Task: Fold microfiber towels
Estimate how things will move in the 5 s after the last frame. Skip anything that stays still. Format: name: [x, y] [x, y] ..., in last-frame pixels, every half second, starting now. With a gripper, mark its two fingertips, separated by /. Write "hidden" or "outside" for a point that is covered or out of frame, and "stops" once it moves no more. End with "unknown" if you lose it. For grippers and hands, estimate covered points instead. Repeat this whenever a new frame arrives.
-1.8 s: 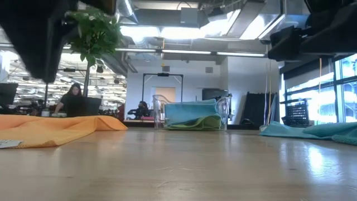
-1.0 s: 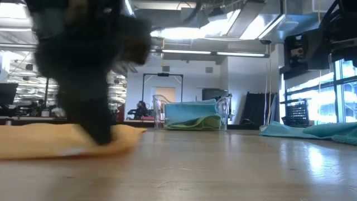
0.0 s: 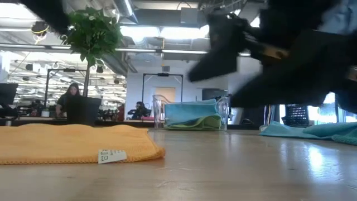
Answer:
orange microfiber towel: [67, 143] [67, 143] [67, 143] [71, 144] [82, 146] [87, 147] [89, 147] [89, 147] [89, 147] [90, 148] [93, 149]
robot's left gripper: [68, 35]/[70, 30] [78, 32]/[81, 30] [79, 33]/[83, 29] [80, 32]/[84, 27] [86, 29]/[92, 19] [4, 57]/outside outside outside outside outside outside
robot's right gripper: [229, 101]/[189, 77] [163, 153]/[141, 132] [162, 159]/[153, 151] [159, 156]/[158, 155] [196, 148]/[196, 148] [247, 165]/[247, 165] [255, 168]/[254, 168] [255, 170]/[255, 169] [260, 172]/[259, 171] [262, 172]/[261, 172] [270, 175]/[269, 175]

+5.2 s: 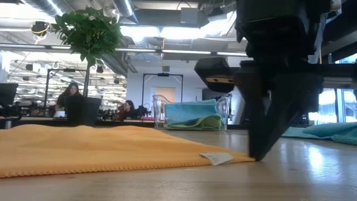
orange microfiber towel: [95, 150] [123, 137] [110, 130] [97, 123] [97, 123] [104, 126] [107, 128] [110, 128] [119, 126] [126, 126] [129, 123]
robot's left gripper: outside outside outside outside outside [18, 100]/[18, 100] [32, 98]/[32, 98] [47, 98]/[47, 98] [51, 98]/[51, 98] [63, 97]/[63, 97] [81, 86]/[81, 86]
robot's right gripper: [275, 171]/[274, 171] outside [287, 130]/[286, 130] [202, 104]/[202, 104] [188, 106]/[188, 106] [185, 111]/[185, 111] [181, 108]/[181, 108] [181, 108]/[181, 107] [183, 108]/[183, 108] [177, 102]/[177, 101] [180, 102]/[180, 102]

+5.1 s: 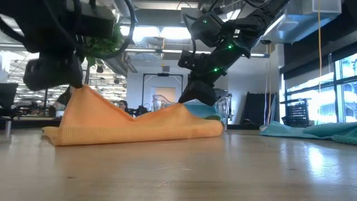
orange microfiber towel: [129, 123] [128, 122] [120, 126] [113, 132] [112, 133] [100, 136] [86, 140] stops
robot's left gripper: [81, 87]/[81, 87] [59, 97]/[59, 97] [55, 101]/[55, 101] [39, 99]/[39, 102] [52, 86]/[53, 93] [96, 131]/[97, 139] [109, 134]/[110, 140] [90, 79]/[90, 83] [102, 134]/[102, 138] [123, 88]/[121, 90] [111, 101]/[114, 104]
robot's right gripper: [180, 102]/[180, 102] [180, 102]/[180, 102] [183, 108]/[183, 107] [185, 111]/[184, 107] [189, 104]/[184, 102] [203, 120]/[200, 116] [199, 122]/[196, 119] [232, 101]/[224, 100] [277, 103]/[263, 99] [293, 100]/[277, 96] [335, 138]/[313, 131]

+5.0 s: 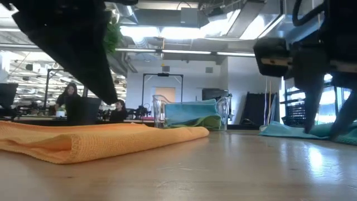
orange microfiber towel: [89, 141] [89, 141] [89, 141] [91, 141] [95, 142] [98, 142] [99, 143] [105, 144] [112, 146] [116, 147] [116, 147]
robot's left gripper: [111, 101]/[114, 104] [139, 140]/[143, 143] [184, 135]/[187, 136] [118, 113]/[118, 113] [120, 151]/[120, 151] [195, 129]/[195, 129] [146, 109]/[146, 109] [139, 149]/[139, 149] [194, 153]/[194, 153] [168, 116]/[168, 116] [104, 117]/[104, 117]
robot's right gripper: [335, 138]/[313, 131] [327, 120]/[298, 116] outside/[344, 121] outside/[350, 134] outside/[351, 138] outside/[347, 132] outside/[334, 102] outside/[317, 74] outside/[322, 92] [297, 132]/[253, 110] [264, 126]/[229, 103]

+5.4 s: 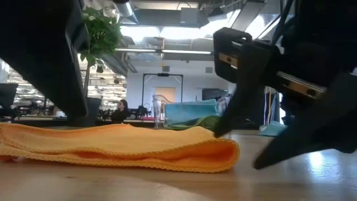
orange microfiber towel: [116, 147] [116, 147] [116, 147] [117, 148] [145, 152] [146, 151] [150, 143] [155, 133] [162, 113] [170, 109] [172, 118]
robot's left gripper: [83, 118]/[83, 118] [82, 87]/[82, 87] [77, 87]/[77, 87] [37, 93]/[34, 93] [37, 73]/outside [52, 140]/outside [61, 157]/[11, 179] [70, 170]/[37, 192] [64, 136]/[63, 136] [105, 60]/[105, 60] [116, 100]/[116, 100]
robot's right gripper: [254, 167]/[217, 138] [242, 181]/[219, 163] [245, 185]/[241, 182] [245, 178]/[244, 177] [283, 159]/[282, 158] [272, 121]/[270, 120] [256, 107]/[254, 106] [256, 67]/[254, 67] [300, 102]/[298, 101] [276, 57]/[275, 56] [217, 90]/[216, 90]

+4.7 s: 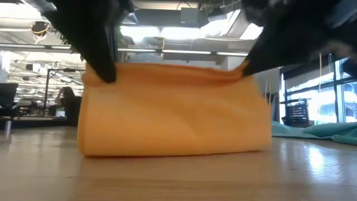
orange microfiber towel: [173, 112] [171, 121] [168, 125] [167, 129] [167, 131] [167, 133] [167, 134] [164, 133] [162, 126] [179, 101] [189, 90]
robot's left gripper: [109, 82]/[109, 82] [116, 107]/[116, 108] [122, 105]/[122, 106] [113, 113]/[111, 119] [101, 107]/[100, 114] [133, 74]/[135, 78] [119, 105]/[120, 110] [110, 88]/[111, 93] [112, 64]/[113, 67] [103, 29]/[102, 30] [95, 7]/[93, 6]
robot's right gripper: [242, 74]/[241, 73] [211, 95]/[210, 94] [201, 109]/[201, 109] [196, 108]/[195, 106] [199, 111]/[196, 106] [225, 103]/[216, 100] [220, 144]/[202, 131] [199, 156]/[187, 140] [189, 130]/[189, 129] [183, 80]/[183, 80] [196, 77]/[196, 77]

